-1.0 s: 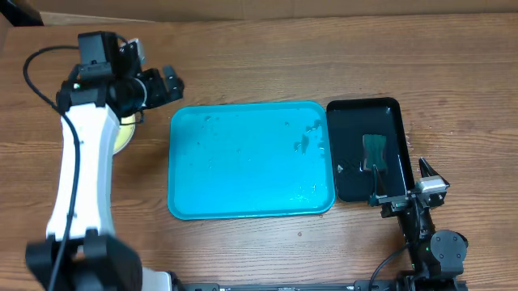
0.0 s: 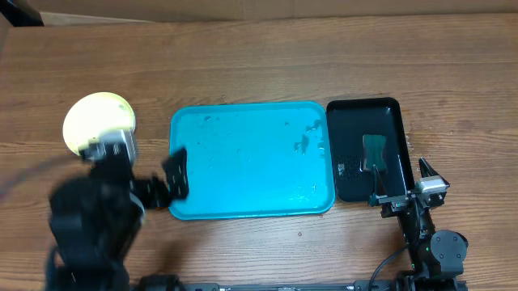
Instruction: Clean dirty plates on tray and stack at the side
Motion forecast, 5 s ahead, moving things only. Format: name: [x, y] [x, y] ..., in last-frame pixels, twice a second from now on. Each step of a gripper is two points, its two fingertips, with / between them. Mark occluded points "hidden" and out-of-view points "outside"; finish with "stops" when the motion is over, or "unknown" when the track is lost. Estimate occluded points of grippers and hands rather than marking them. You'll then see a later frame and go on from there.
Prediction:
robot's left gripper: [135, 153]/[182, 149] [124, 162]/[176, 168] [124, 158]/[174, 166] [135, 166]/[175, 161] [132, 176]/[172, 166] stops

